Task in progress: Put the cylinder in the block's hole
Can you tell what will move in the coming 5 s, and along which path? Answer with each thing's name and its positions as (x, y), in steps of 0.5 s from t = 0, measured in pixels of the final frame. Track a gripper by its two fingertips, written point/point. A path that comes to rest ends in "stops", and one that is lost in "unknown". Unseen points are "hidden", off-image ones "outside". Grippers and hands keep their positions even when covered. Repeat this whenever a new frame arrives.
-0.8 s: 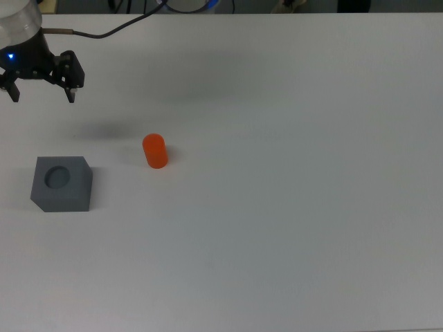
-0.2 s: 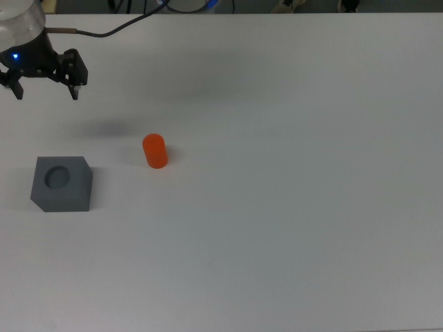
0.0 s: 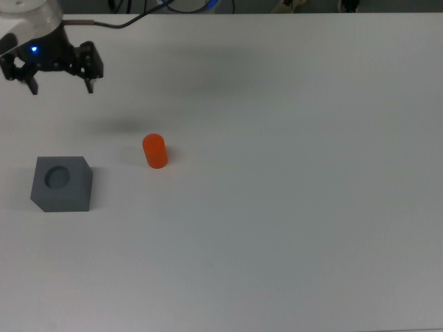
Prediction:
orange cylinder: (155, 151) (155, 151) (155, 151) (156, 153) (138, 154) (55, 154) (55, 164) (47, 164) (51, 170) stops
gripper: (36, 91)/(87, 91) (101, 95)/(148, 89) (131, 140)/(172, 131) (142, 151)/(172, 144) (135, 157)/(159, 153) (40, 147)/(68, 148) (39, 159)/(65, 161) (30, 159)/(57, 161) (20, 156)/(64, 160) (30, 118)/(81, 118) (43, 104)/(95, 103)

